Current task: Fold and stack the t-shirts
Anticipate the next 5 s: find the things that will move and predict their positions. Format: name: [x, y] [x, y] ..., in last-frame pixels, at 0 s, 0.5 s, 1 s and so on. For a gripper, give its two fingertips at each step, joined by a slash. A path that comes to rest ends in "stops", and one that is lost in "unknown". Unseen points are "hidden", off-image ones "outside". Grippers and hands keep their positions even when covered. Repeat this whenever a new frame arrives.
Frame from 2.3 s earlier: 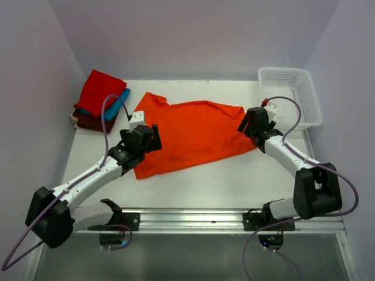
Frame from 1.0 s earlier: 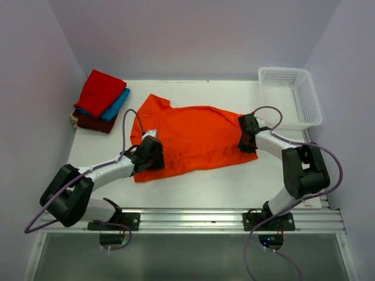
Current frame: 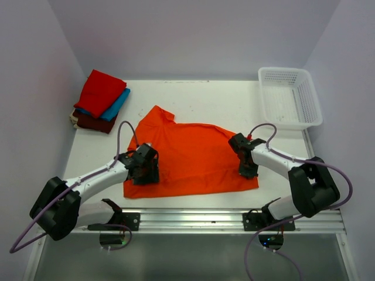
robot's left gripper: [144, 183]/[157, 181] [141, 161]/[161, 159] [147, 123]/[164, 119] [145, 108]/[159, 103] [150, 110]/[159, 108] [153, 106]/[158, 105] [154, 106]/[157, 105] [156, 106]/[156, 106] [150, 110]/[150, 110] stops
robot's right gripper: [248, 177]/[249, 178] [245, 168]/[252, 169] [233, 141]/[247, 143] [237, 144]/[249, 145] [240, 144]/[245, 145] [240, 145]/[245, 146] [241, 145]/[245, 146] [243, 146]/[245, 147] [245, 143]/[253, 145] [237, 145]/[243, 146] [237, 147]/[244, 149]

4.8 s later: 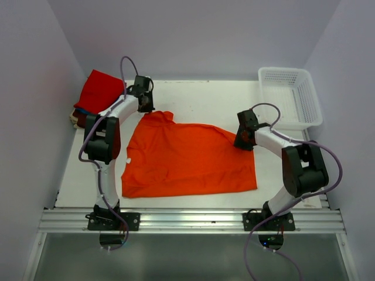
orange t-shirt: [184, 158] [184, 158] [185, 158] [185, 157] [185, 157] [186, 159] [189, 163] [190, 166] stops
robot's left gripper: [150, 111]/[150, 111] [150, 111]/[150, 111] [150, 110]/[150, 110] [150, 109]/[150, 109] [148, 110]/[148, 110] [144, 110]/[144, 110] [137, 131]/[137, 131] [135, 146]/[135, 146] [138, 154]/[138, 154] [126, 160]/[147, 157] [144, 150]/[150, 149]
robot's right gripper: [237, 146]/[243, 148] [239, 148]/[242, 149] [241, 145]/[241, 145] [241, 147]/[243, 148] [244, 144]/[244, 144] [248, 142]/[248, 142] [251, 142]/[251, 142] [252, 146]/[252, 146] [254, 149]/[254, 149] [247, 151]/[259, 155] [248, 146]/[248, 146]

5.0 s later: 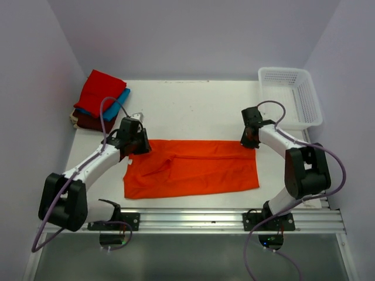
orange t-shirt: [190, 167] [190, 167] [192, 152] [192, 145] [192, 148] [190, 150] stops
robot's left gripper: [147, 149]/[150, 149] [153, 153]/[153, 153] [159, 132]/[159, 132] [176, 111]/[176, 111] [187, 109]/[187, 109] [194, 106]/[194, 106] [198, 108]/[198, 108] [183, 79]/[188, 79] [157, 175]/[169, 176] [160, 196]/[170, 196] [160, 203]/[170, 201]
robot's right gripper: [247, 147]/[247, 147] [244, 148]/[244, 148] [242, 149]/[242, 149] [235, 164]/[235, 164] [223, 178]/[223, 178] [214, 190]/[214, 190] [209, 193]/[209, 193] [205, 174]/[214, 173] [217, 179]/[231, 180] [214, 196]/[222, 198] [214, 200]/[221, 202]

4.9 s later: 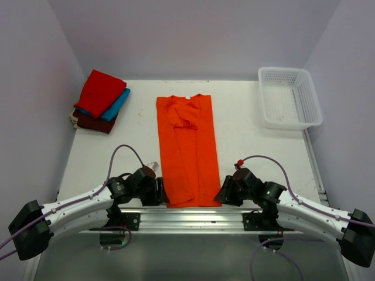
orange t-shirt: [189, 151] [189, 151] [189, 151] [189, 151] [188, 150] [187, 146] [187, 138] [186, 133] [185, 131] [184, 128] [183, 125]
robot's left gripper: [159, 203]/[169, 202] [165, 203]/[173, 200] [167, 202]/[172, 201] [169, 203]/[169, 203] [168, 198]/[168, 197] [166, 185]/[166, 185] [164, 170]/[164, 170] [161, 156]/[161, 156] [161, 148]/[161, 148] [161, 139]/[161, 139] [145, 116]/[161, 111]
robot's right gripper: [214, 199]/[221, 202] [216, 202]/[223, 204] [217, 203]/[222, 205] [218, 203]/[218, 203] [216, 197]/[216, 197] [215, 186]/[215, 186] [216, 169]/[216, 169] [211, 151]/[211, 151] [209, 144]/[209, 144] [208, 137]/[208, 137] [202, 112]/[218, 114]

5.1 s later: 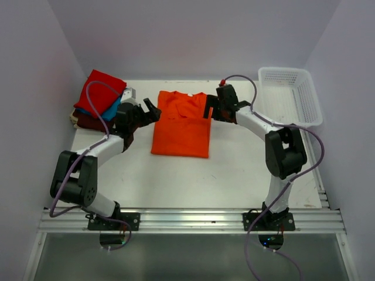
orange t-shirt: [183, 124] [183, 124] [183, 124] [183, 124] [183, 125] [184, 128] [185, 131] [187, 143] [190, 152] [191, 152] [193, 145]
robot's left gripper: [144, 116]/[160, 111] [144, 142]/[160, 139] [146, 154]/[161, 150] [148, 150]/[162, 146] [149, 151]/[161, 148] [154, 154]/[164, 152] [162, 160]/[162, 159] [159, 173]/[159, 173] [156, 175]/[156, 175] [161, 160]/[161, 160] [167, 145]/[167, 145]
robot's right gripper: [205, 116]/[221, 119] [211, 139]/[226, 143] [206, 152]/[214, 155] [204, 152]/[209, 155] [205, 154]/[206, 154] [208, 155]/[208, 155] [211, 157]/[211, 157] [214, 160]/[214, 160] [219, 171]/[219, 171] [222, 159]/[222, 159] [223, 143]/[223, 143]

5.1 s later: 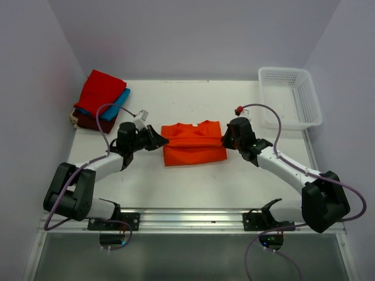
orange t-shirt: [193, 143] [191, 123] [191, 121] [191, 121] [191, 121] [191, 120] [194, 123] [176, 112] [143, 98] [111, 93] [88, 90]
robot's left gripper: [168, 141]/[168, 141] [159, 111]/[170, 106] [151, 118]/[165, 112] [154, 141]/[167, 135] [159, 131]/[171, 124] [168, 118]/[180, 110] [190, 125]/[191, 125] [172, 113]/[172, 112] [111, 63]/[111, 63] [90, 83]/[90, 83] [88, 77]/[88, 76]
robot's right gripper: [223, 139]/[223, 139] [205, 92]/[220, 96] [214, 113]/[229, 117] [202, 112]/[202, 112] [196, 124]/[196, 124] [196, 125]/[196, 125] [196, 126]/[196, 126] [196, 128]/[201, 129] [208, 144]/[214, 144] [211, 152]/[218, 151] [211, 153]/[218, 152]

